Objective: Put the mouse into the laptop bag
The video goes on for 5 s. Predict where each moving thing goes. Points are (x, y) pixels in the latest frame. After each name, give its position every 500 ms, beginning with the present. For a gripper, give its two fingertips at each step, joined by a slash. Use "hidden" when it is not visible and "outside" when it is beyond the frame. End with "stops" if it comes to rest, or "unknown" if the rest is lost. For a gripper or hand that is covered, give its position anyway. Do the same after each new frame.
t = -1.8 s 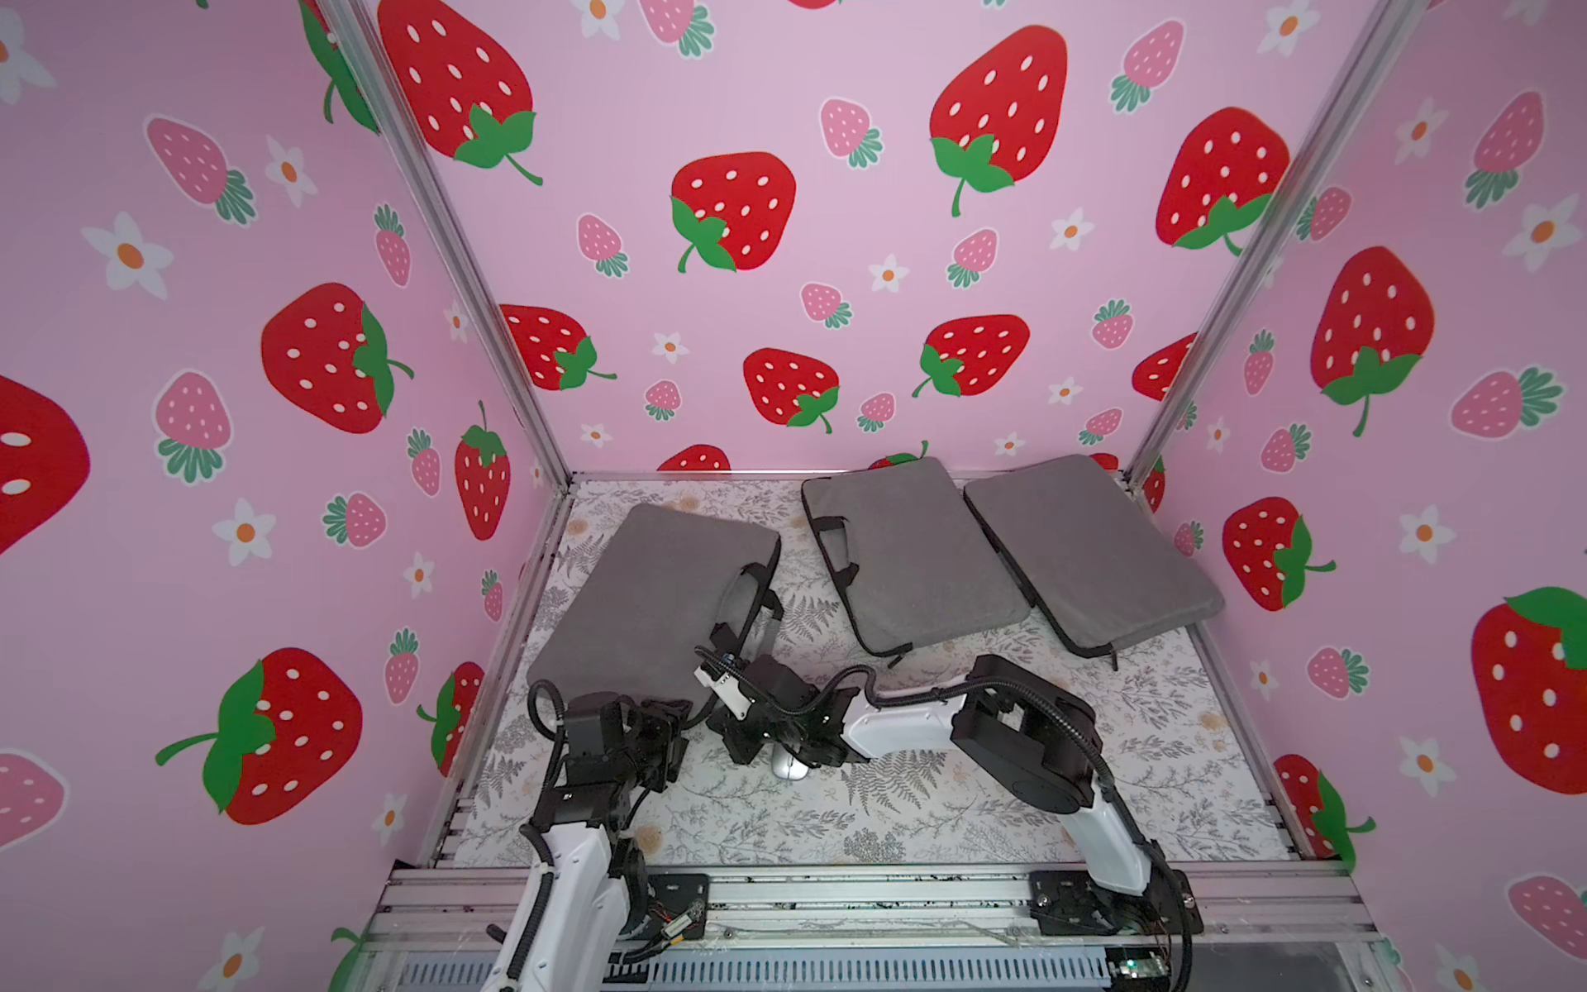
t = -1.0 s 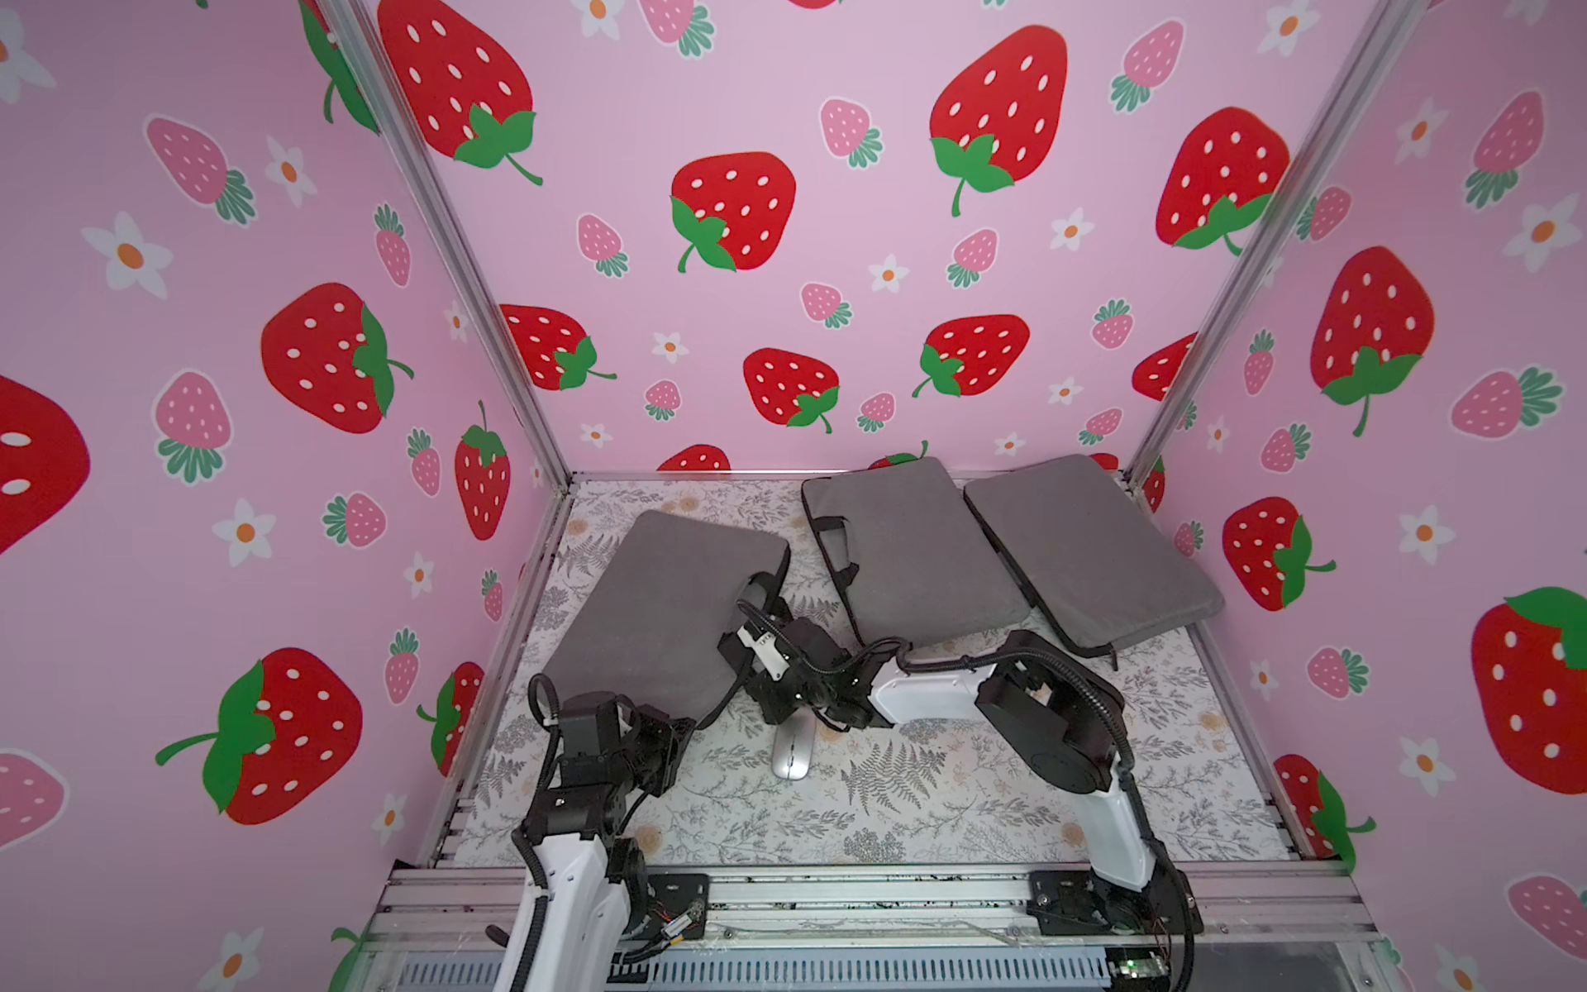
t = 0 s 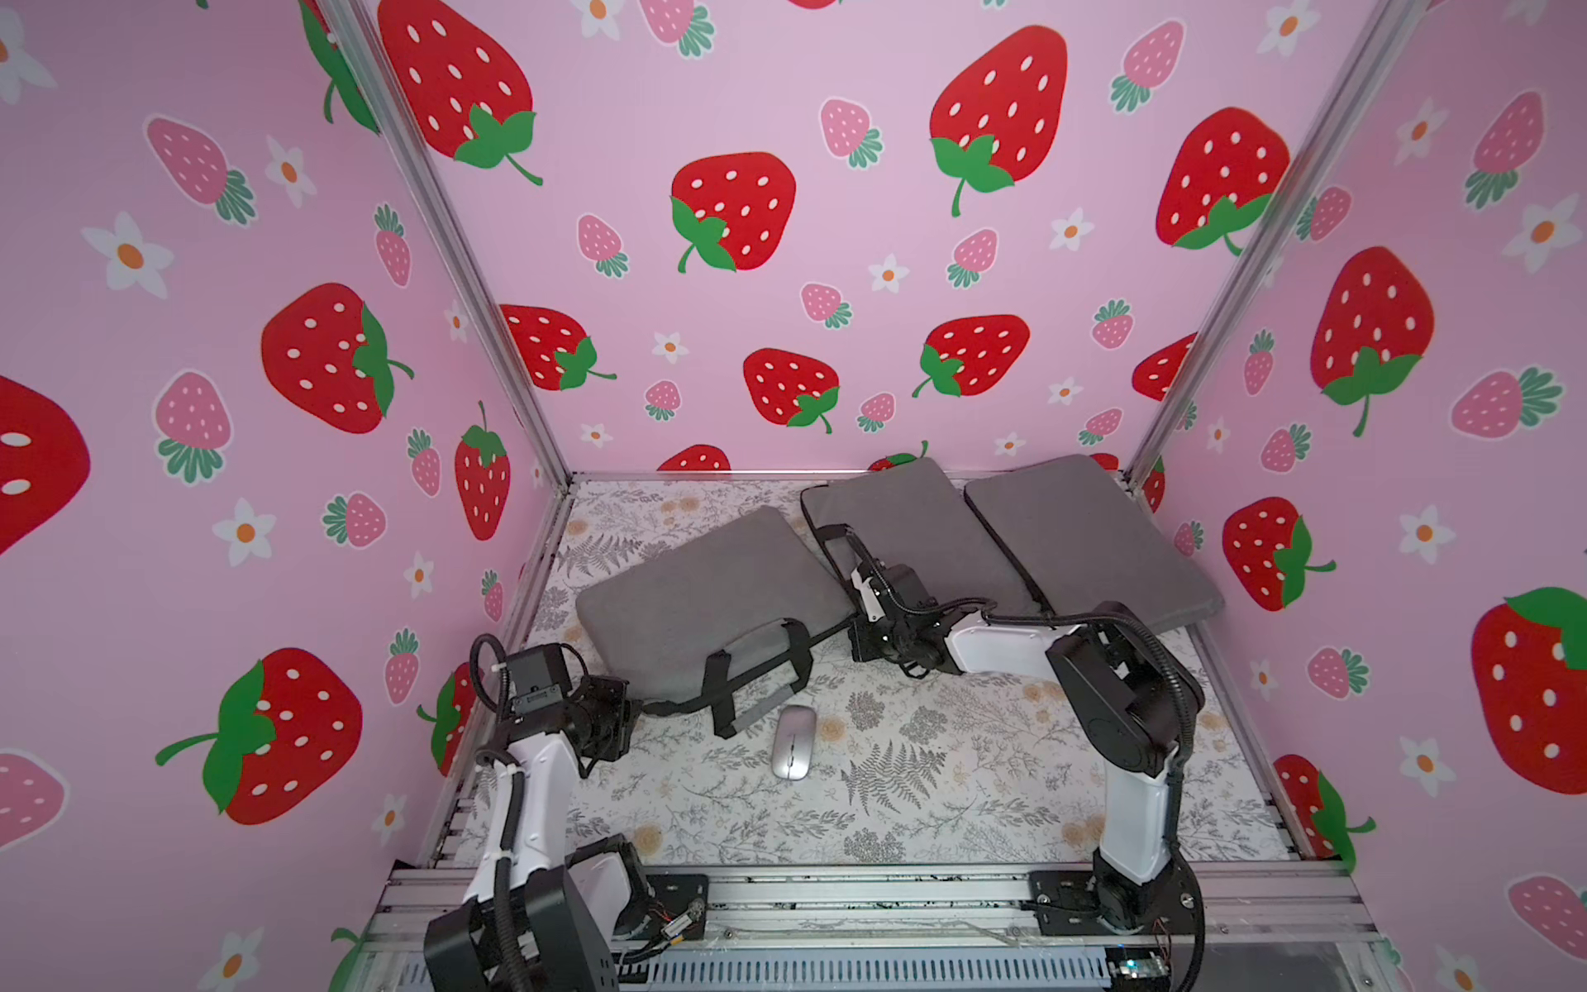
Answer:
grey laptop bag: (714, 605) (719, 598) (697, 608) (691, 608) (684, 610) (684, 613) (684, 615) (683, 619) (682, 620) (697, 607) (709, 592)
robot's left gripper: (637, 706)/(637, 703) (598, 612)/(618, 554) (728, 702)/(755, 647) (740, 714)/(761, 659) (745, 695)/(746, 693) (742, 698)/(743, 695) (741, 696)/(742, 694) (705, 727)/(719, 681) (663, 739)/(678, 692) (673, 686)/(689, 649) (610, 628)/(640, 586)
robot's right gripper: (852, 632)/(854, 631) (836, 657)/(837, 656) (797, 699)/(799, 698) (784, 706)/(785, 705) (759, 724)/(761, 723) (784, 720)/(785, 719) (793, 699)/(794, 699) (816, 682)/(836, 671) (788, 649)/(816, 639) (794, 642)/(796, 642) (727, 715)/(746, 701)

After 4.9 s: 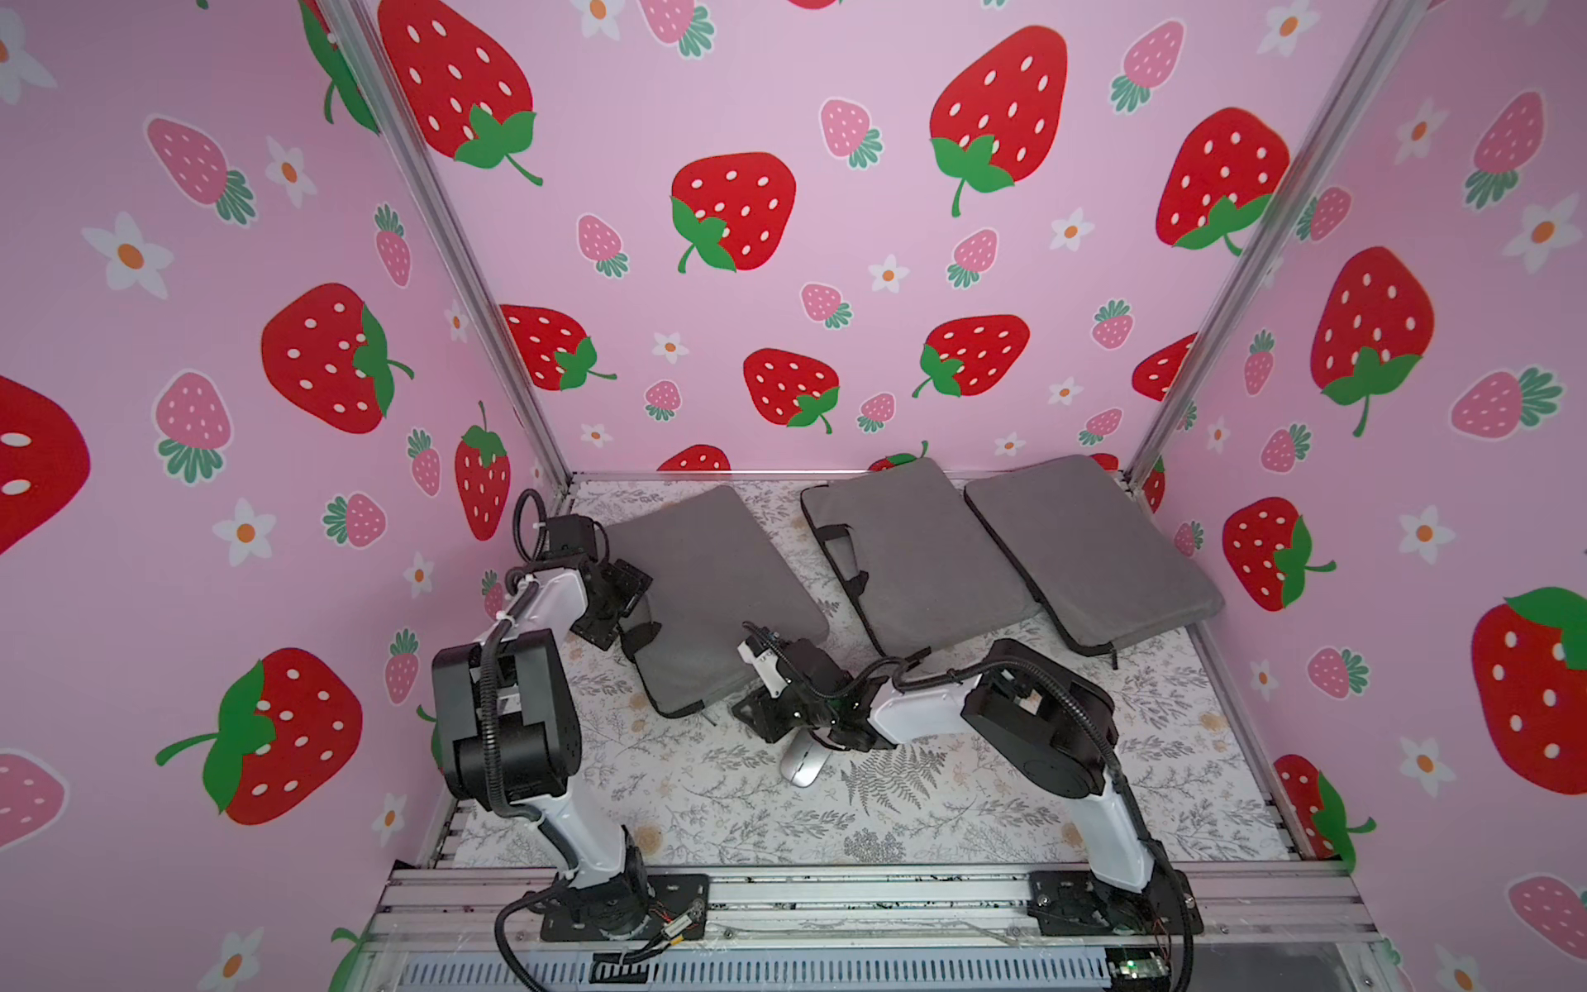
grey laptop bag: (709, 593) (706, 589) (704, 588) (698, 584) (678, 574) (664, 573) stops
grey laptop bag: (913, 551) (913, 551) (913, 551) (913, 551) (913, 551) (913, 551) (913, 551) (916, 551) (922, 545) (877, 539) (837, 541)
robot's left gripper: (618, 630)/(646, 588) (594, 667)/(634, 612) (675, 744)/(714, 694) (653, 717)/(689, 665) (625, 674)/(660, 629) (588, 688)/(625, 638) (596, 658)/(641, 607) (782, 642)/(829, 614) (874, 622)/(904, 603) (855, 584)/(859, 581) (760, 592)/(781, 571)
robot's right gripper: (735, 707)/(748, 698) (773, 664)/(810, 641) (800, 635)/(840, 620) (776, 638)/(814, 623) (747, 629)/(787, 615) (718, 652)/(757, 634) (735, 667)/(778, 642) (921, 600)/(978, 592) (1025, 633)/(1092, 644) (1045, 635)/(1112, 653) (1046, 636)/(1111, 657)

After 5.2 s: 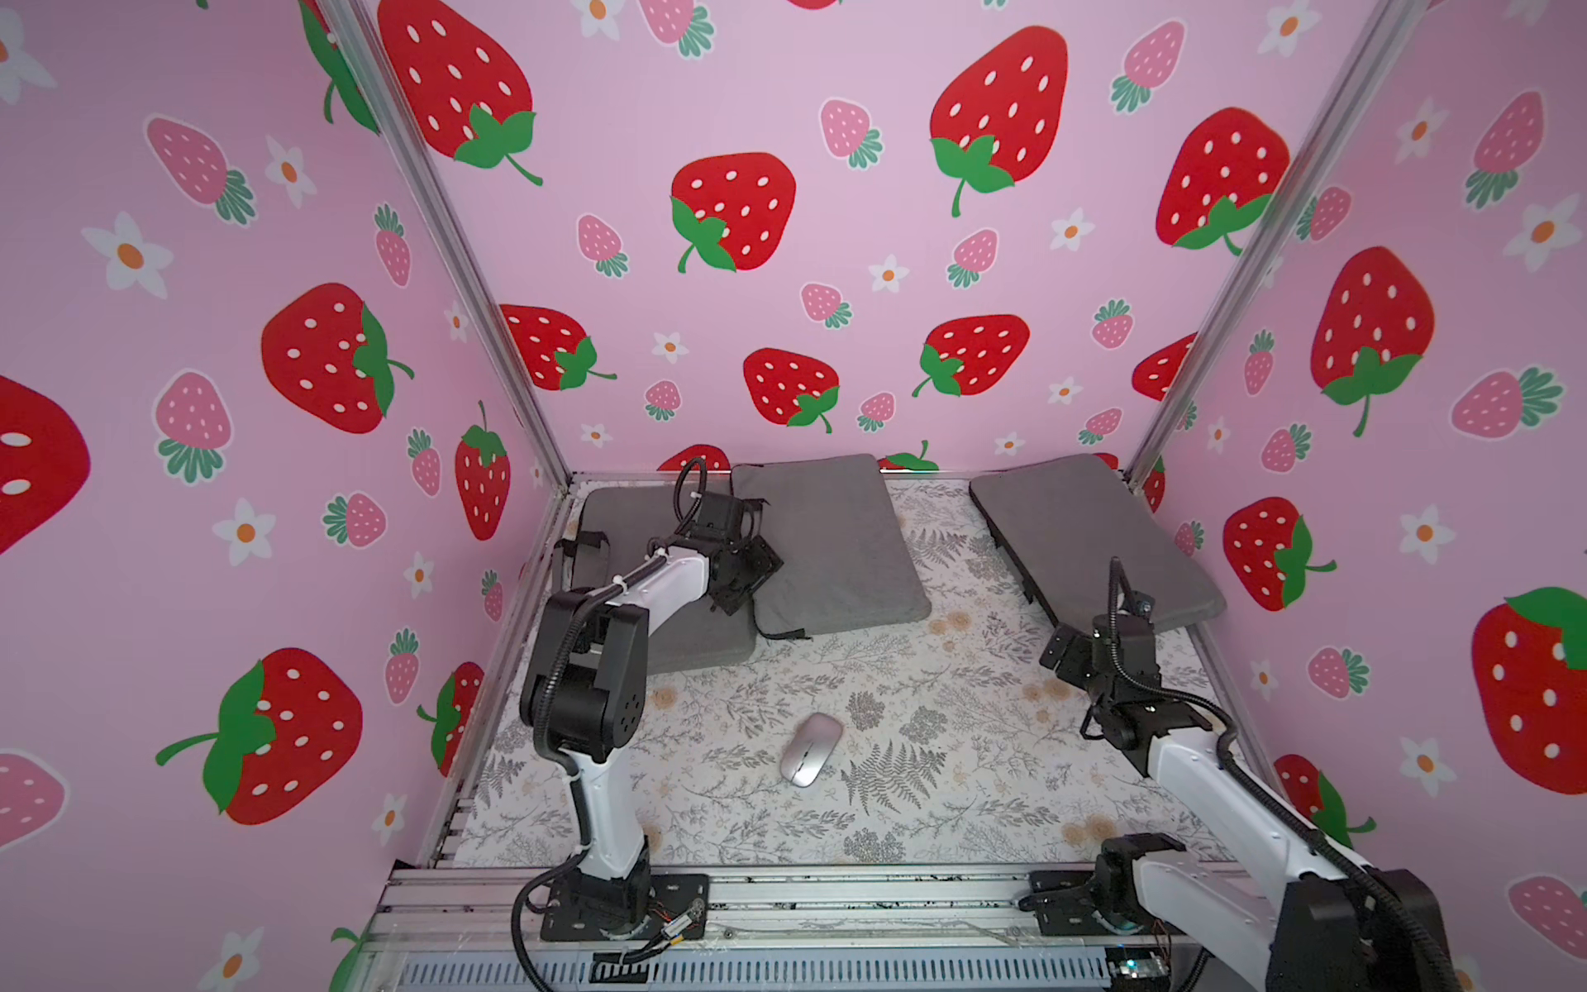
grey laptop bag: (1091, 548) (1091, 548) (1091, 548) (1091, 548) (1091, 548) (1072, 564) (1042, 588) (1022, 599) stops
robot's left gripper: (748, 595)/(780, 564) (753, 603)/(793, 569) (841, 610)/(885, 593) (864, 625)/(905, 615) (861, 615)/(900, 603) (868, 627)/(902, 612) (912, 680)/(946, 667) (942, 675)/(973, 662) (973, 659)/(987, 652) (966, 653)/(992, 639) (966, 652)/(994, 637)
robot's right gripper: (1058, 632)/(1119, 661) (1083, 638)/(1131, 681) (1083, 642)/(1123, 687) (1081, 622)/(1112, 661) (1074, 607)/(1097, 640) (1080, 630)/(1081, 633) (1008, 684)/(1015, 690) (998, 697)/(1032, 712) (1010, 723)/(1034, 731) (1008, 711)/(1030, 718) (990, 700)/(1007, 705)

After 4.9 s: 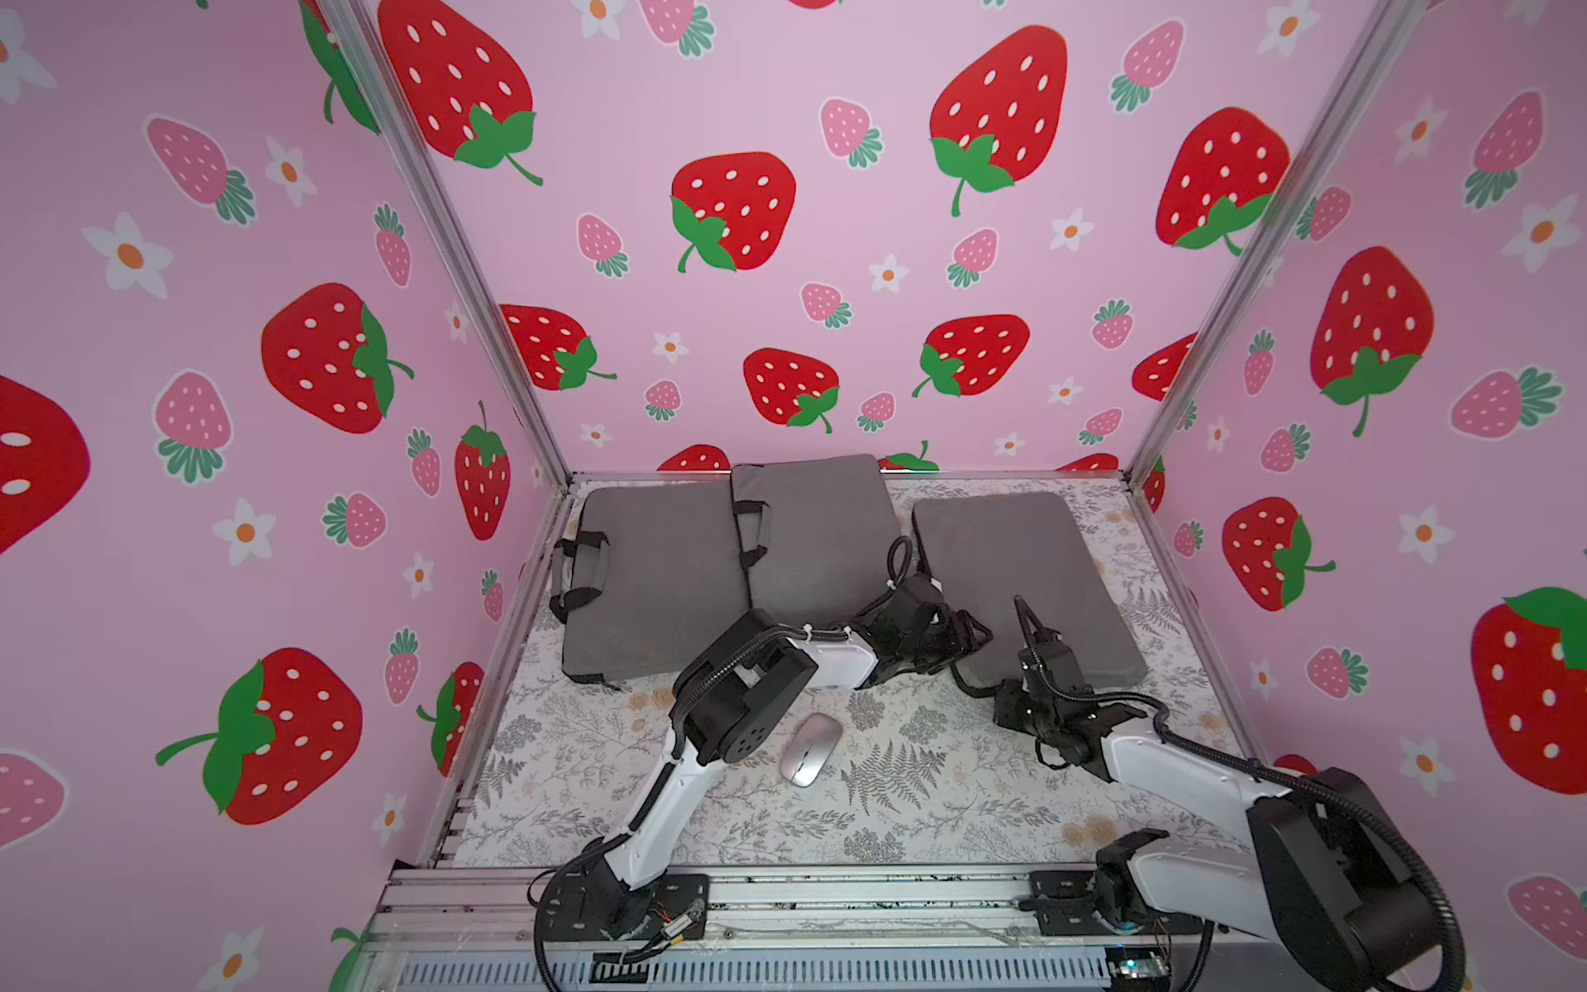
grey laptop bag: (1024, 588) (1024, 585) (1024, 580) (1034, 585) (1054, 600) (1071, 613) (1101, 632) (1102, 632) (1093, 630) (1072, 624) (1084, 632)
robot's left gripper: (966, 652)/(994, 637) (966, 652)/(993, 637) (967, 653)/(994, 638) (1004, 665)/(1013, 660) (1024, 678)/(1067, 662) (962, 625)/(1001, 600) (954, 631)/(992, 606) (980, 624)/(989, 617) (982, 612)/(985, 610) (959, 630)/(963, 628) (965, 663)/(1005, 639)
robot's right gripper: (994, 698)/(1010, 703) (989, 695)/(1002, 699) (993, 696)/(995, 696) (989, 710)/(991, 711) (1003, 705)/(1005, 706) (1073, 744)/(1075, 745) (1162, 780)/(1163, 782) (1148, 779)/(1149, 781) (1068, 751)/(1069, 752) (1107, 730)/(1109, 731) (1148, 738)/(1150, 740)

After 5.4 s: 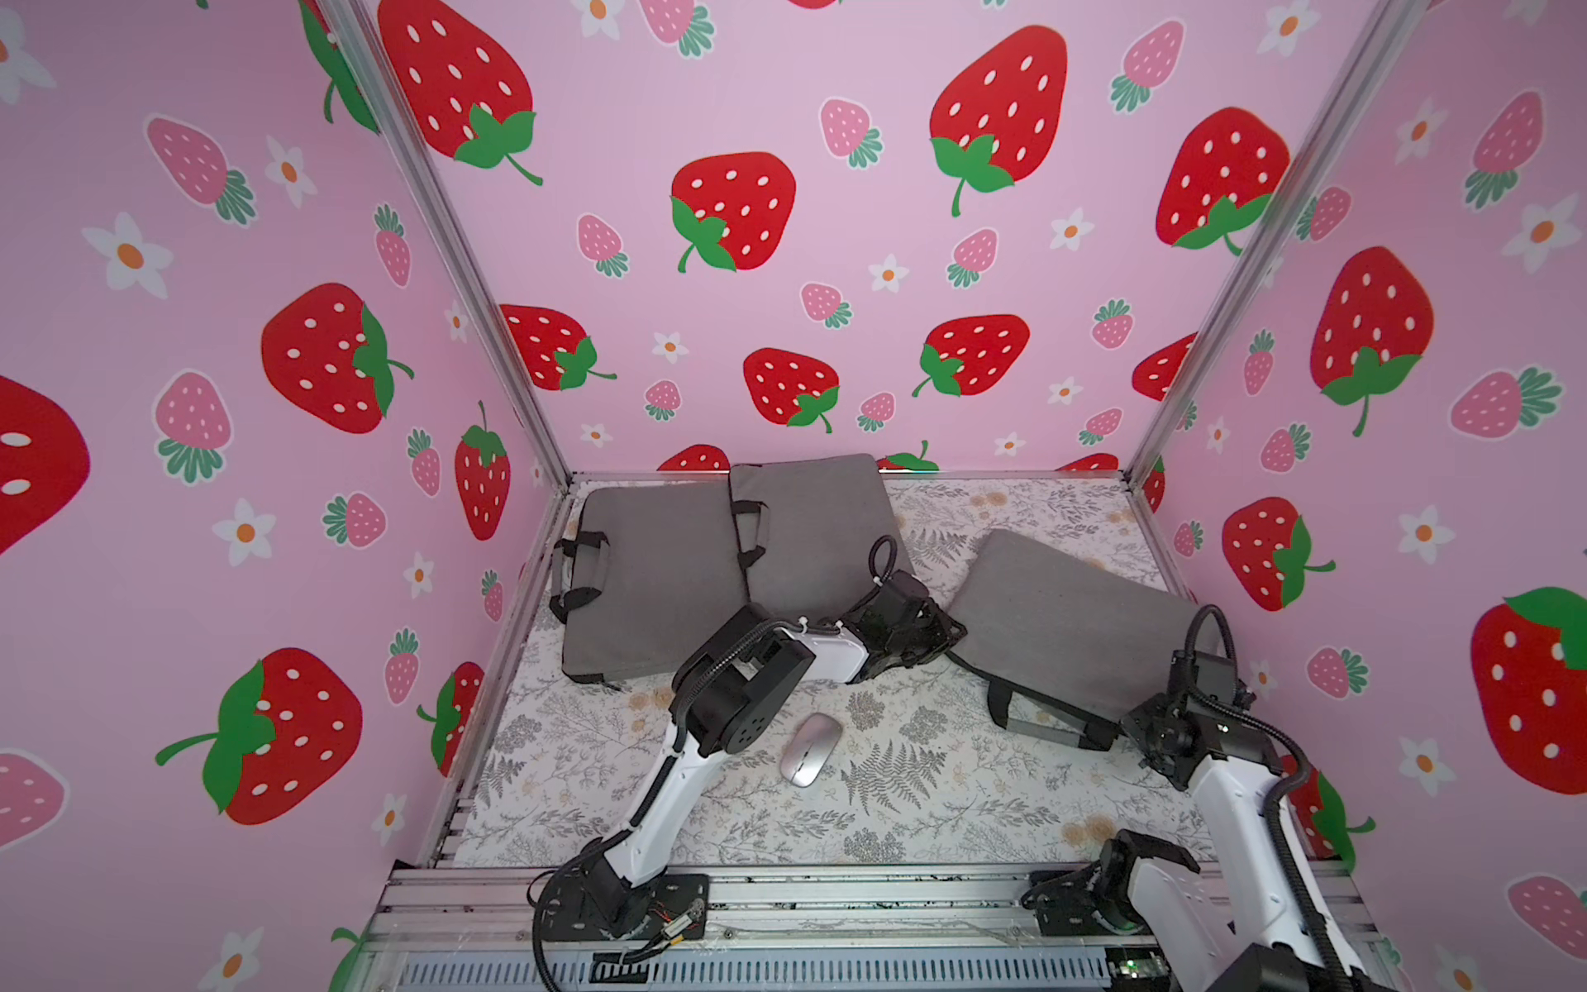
grey laptop bag: (1084, 630) (1081, 632) (1044, 626) (1009, 609) (988, 587) (985, 584) (1021, 604) (1061, 627) (1080, 639) (1099, 650) (1093, 647)
robot's left gripper: (959, 639)/(969, 632) (960, 630)/(962, 628) (923, 646)/(925, 644) (914, 575)/(917, 573) (877, 579)/(879, 577) (873, 577)/(875, 574) (893, 593)/(896, 591) (950, 644)/(953, 642) (969, 665)/(984, 658) (932, 628)/(965, 607) (993, 626)/(1009, 615)
robot's right gripper: (1153, 738)/(1154, 740) (1099, 742)/(1100, 743) (1103, 741)/(1105, 743) (1074, 740)/(1075, 741) (1047, 725)/(1048, 726) (1011, 708)/(1013, 709) (1010, 706)/(1012, 707) (1036, 716)/(1038, 717) (981, 704)/(982, 704) (1023, 725)/(1025, 726) (1036, 729)/(1038, 730)

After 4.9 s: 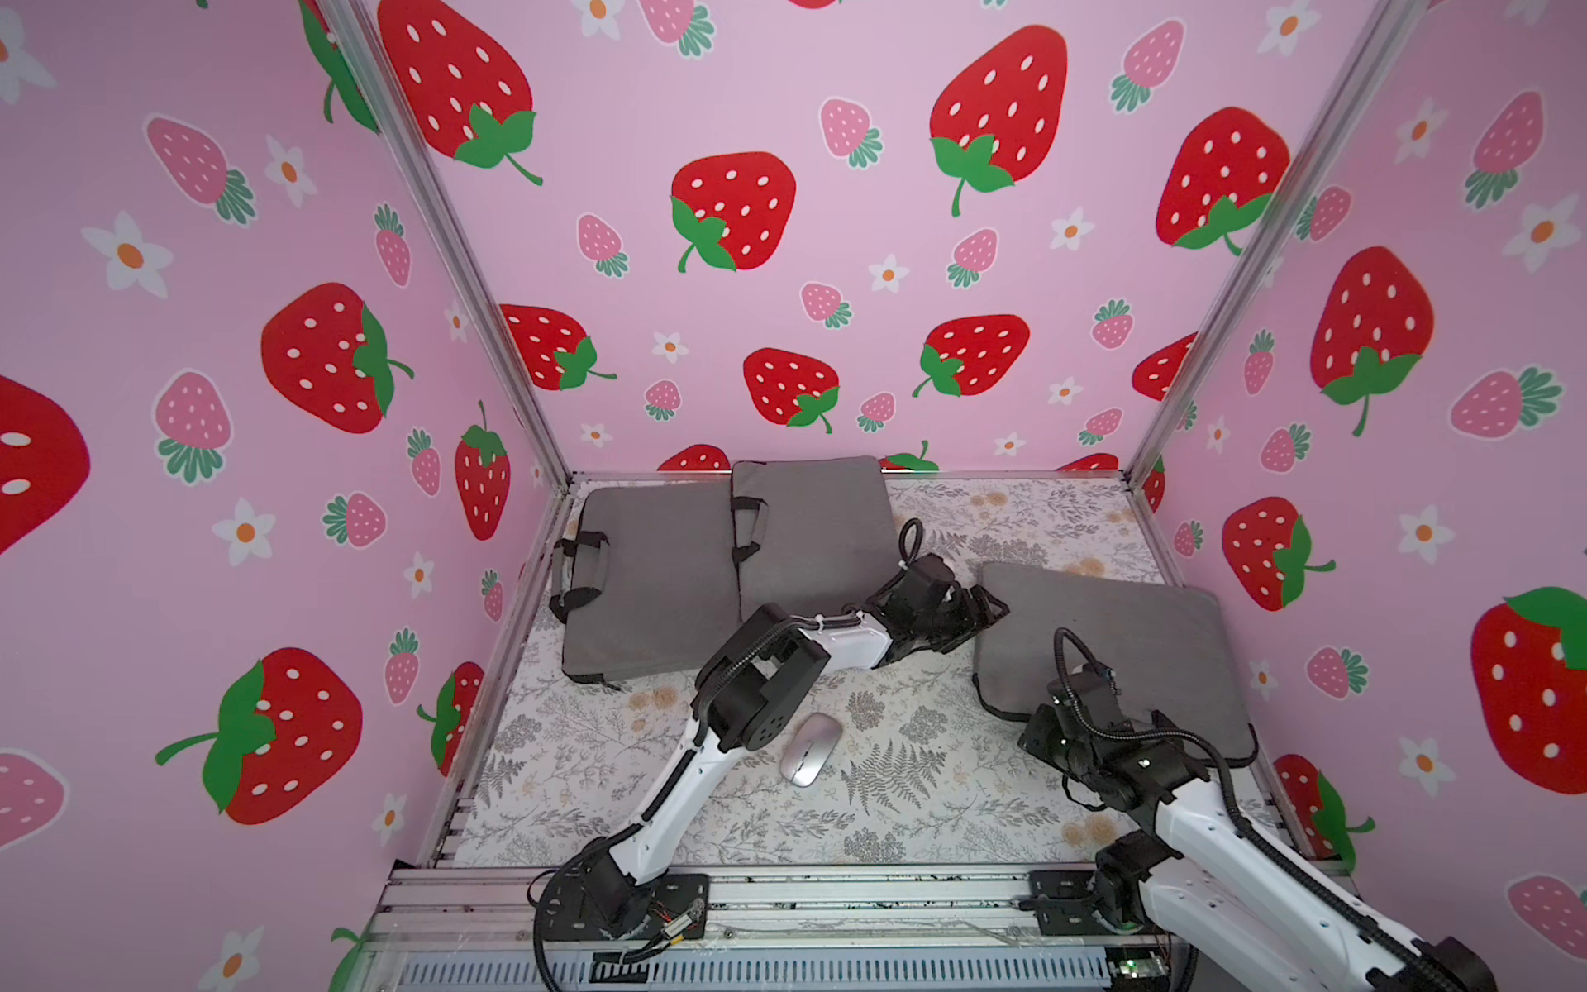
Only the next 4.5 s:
grey laptop bag: (1106, 655) (1059, 624) (1019, 598) (1029, 600) (1043, 604) (1036, 593) stops
robot's left gripper: (978, 630)/(1009, 610) (990, 610)/(992, 609) (912, 600)/(927, 584) (948, 617)/(951, 614) (951, 623)/(954, 620) (943, 632)/(953, 623) (933, 625)/(957, 599) (942, 605)/(944, 602) (937, 628)/(944, 617) (947, 642)/(957, 632)
robot's right gripper: (1036, 729)/(1038, 730) (1041, 728)/(1042, 729) (1028, 689)/(1030, 690) (1004, 699)/(1005, 699) (968, 719)/(970, 719) (998, 706)/(1000, 706) (1032, 701)/(1034, 702) (1011, 713)/(1012, 713) (1009, 717)/(1010, 718) (1067, 720)/(1068, 721)

